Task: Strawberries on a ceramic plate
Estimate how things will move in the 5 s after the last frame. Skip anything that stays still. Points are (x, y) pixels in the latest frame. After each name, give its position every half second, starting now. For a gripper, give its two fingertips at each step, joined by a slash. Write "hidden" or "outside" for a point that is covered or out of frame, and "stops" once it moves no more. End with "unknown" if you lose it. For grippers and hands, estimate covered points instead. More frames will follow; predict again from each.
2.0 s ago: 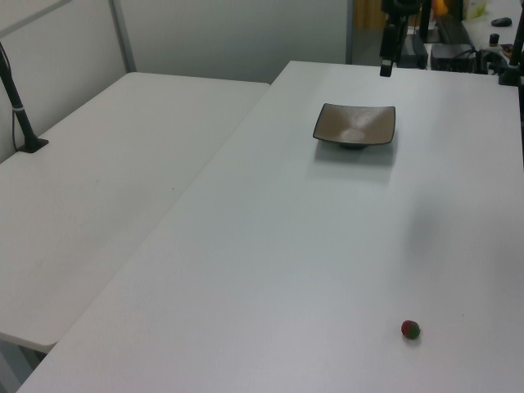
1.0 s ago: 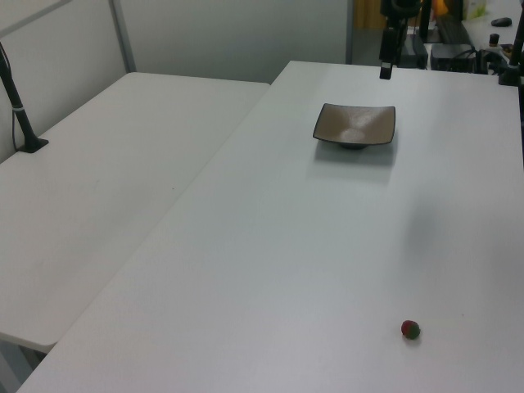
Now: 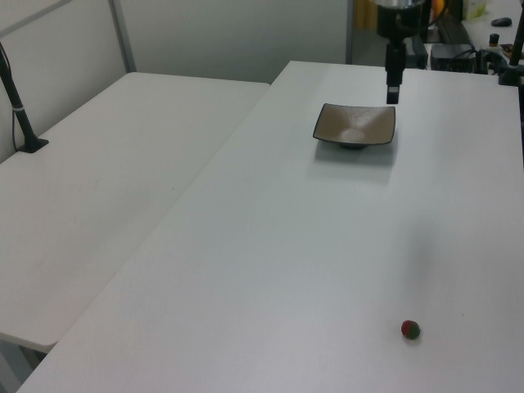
red strawberry with green top: (410, 330) (410, 330) (410, 330) (410, 330) (410, 330) (410, 330) (410, 330) (409, 328) (402, 319) (374, 256) (368, 183)
gripper: (392, 87)/(391, 103) (403, 112)/(409, 133) (417, 176)/(434, 202) (412, 234)/(425, 264) (410, 266)/(409, 296) (414, 286)/(396, 314) (416, 303)/(395, 329) (416, 323)/(402, 343) (407, 323)/(399, 333) (375, 261)/(368, 269) (368, 186)/(362, 193)

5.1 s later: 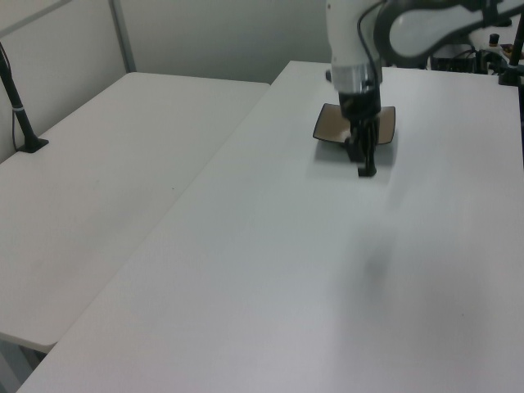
red strawberry with green top: (368, 169) (369, 108) (360, 87) (351, 95) (350, 107) (350, 118) (351, 126) stops
gripper: (369, 172)/(365, 178) (374, 108)/(372, 113) (359, 84)/(357, 89) (352, 94)/(350, 100) (353, 106)/(351, 112) (351, 118)/(349, 125) (352, 123)/(349, 131) (354, 112)/(348, 130) (371, 83)/(366, 98) (408, 44)/(401, 54) (406, 38)/(397, 47)

